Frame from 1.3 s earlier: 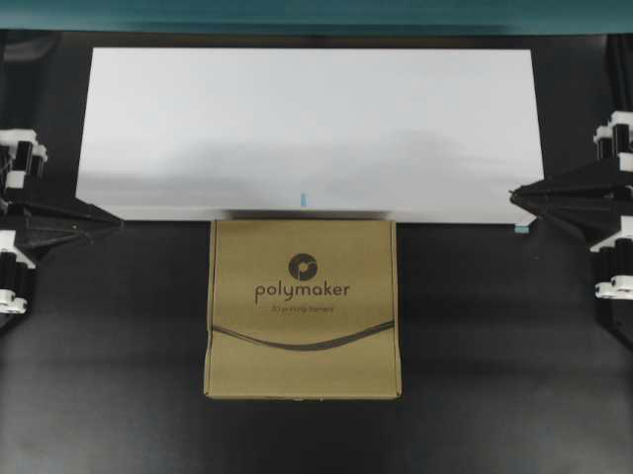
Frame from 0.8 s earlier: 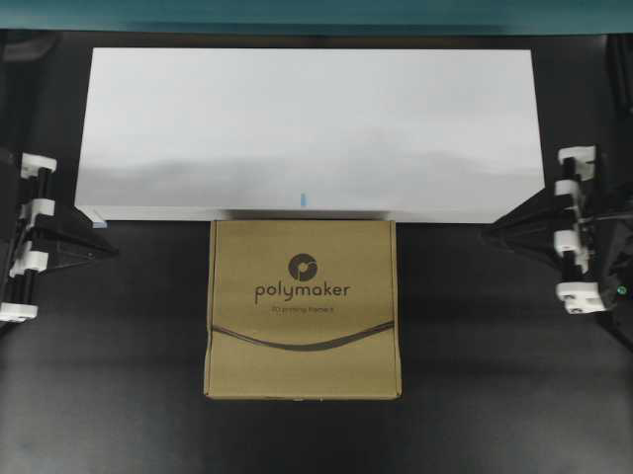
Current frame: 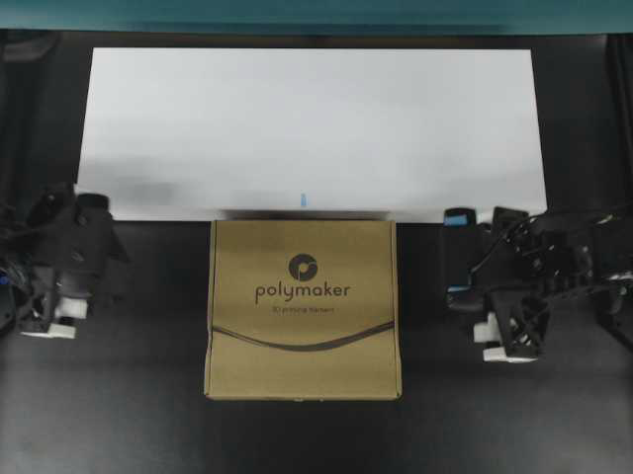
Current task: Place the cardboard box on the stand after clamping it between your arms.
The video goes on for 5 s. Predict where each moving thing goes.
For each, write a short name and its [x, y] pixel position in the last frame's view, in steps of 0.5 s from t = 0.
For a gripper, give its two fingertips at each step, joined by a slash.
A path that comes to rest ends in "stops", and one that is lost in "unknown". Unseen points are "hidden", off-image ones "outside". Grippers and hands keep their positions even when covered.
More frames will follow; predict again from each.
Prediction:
brown Polymaker cardboard box: [303, 310] [303, 310] [301, 310] [301, 301] [306, 275] [309, 229] [309, 184] [307, 152] [313, 128] [315, 121] [317, 126]
left gripper: [130, 261]/[123, 299] [172, 258]/[167, 319] [206, 260]/[202, 323] [211, 252]/[206, 317] [209, 226]/[203, 289] [211, 172]/[205, 233] [213, 123]/[207, 181] [218, 91]/[213, 144] [226, 65]/[221, 110] [226, 61]/[221, 107] [200, 82]/[206, 128]
right gripper: [450, 275]/[449, 321] [414, 271]/[415, 336] [394, 270]/[397, 334] [396, 264]/[399, 328] [410, 242]/[413, 306] [415, 192]/[415, 254] [416, 144]/[414, 204] [408, 113]/[405, 167] [409, 91]/[406, 141] [412, 85]/[410, 134] [435, 90]/[429, 140]

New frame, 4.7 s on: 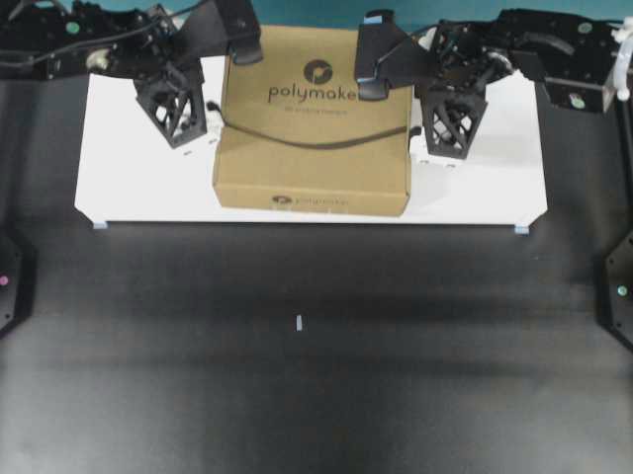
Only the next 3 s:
left gripper: [224, 62]/[219, 110] [183, 95]/[198, 141] [133, 110]/[146, 166] [58, 147]/[62, 212] [47, 204]/[39, 265] [56, 208]/[47, 269] [60, 208]/[52, 268]
right gripper: [412, 84]/[410, 133] [451, 95]/[442, 145] [488, 126]/[471, 177] [513, 197]/[514, 258] [542, 214]/[549, 278] [541, 216]/[548, 281] [547, 219]/[557, 282]

